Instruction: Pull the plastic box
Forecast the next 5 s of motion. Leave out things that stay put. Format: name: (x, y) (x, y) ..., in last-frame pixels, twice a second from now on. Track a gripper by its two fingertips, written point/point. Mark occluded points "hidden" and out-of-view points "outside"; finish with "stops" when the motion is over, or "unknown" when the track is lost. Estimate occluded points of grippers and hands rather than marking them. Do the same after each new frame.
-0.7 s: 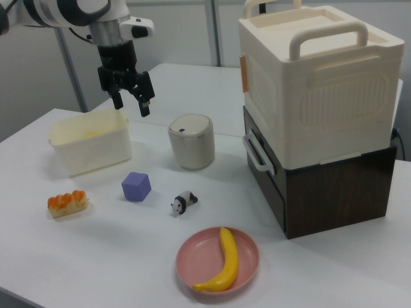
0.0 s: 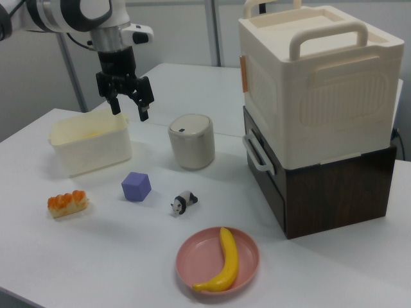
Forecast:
cream plastic box: (91, 142) (91, 142) (91, 142) (91, 142) (91, 142) (91, 142) (91, 142) (91, 142) (92, 145) (93, 147) (94, 150)
gripper: (145, 120)/(119, 115) (136, 122)/(110, 118) (134, 135)/(108, 132) (139, 161)/(113, 159) (140, 153)/(113, 154) (117, 120)/(90, 125) (106, 121)/(80, 128) (109, 140)/(85, 150) (109, 141)/(83, 151) (112, 138)/(85, 147) (109, 107)/(81, 112)

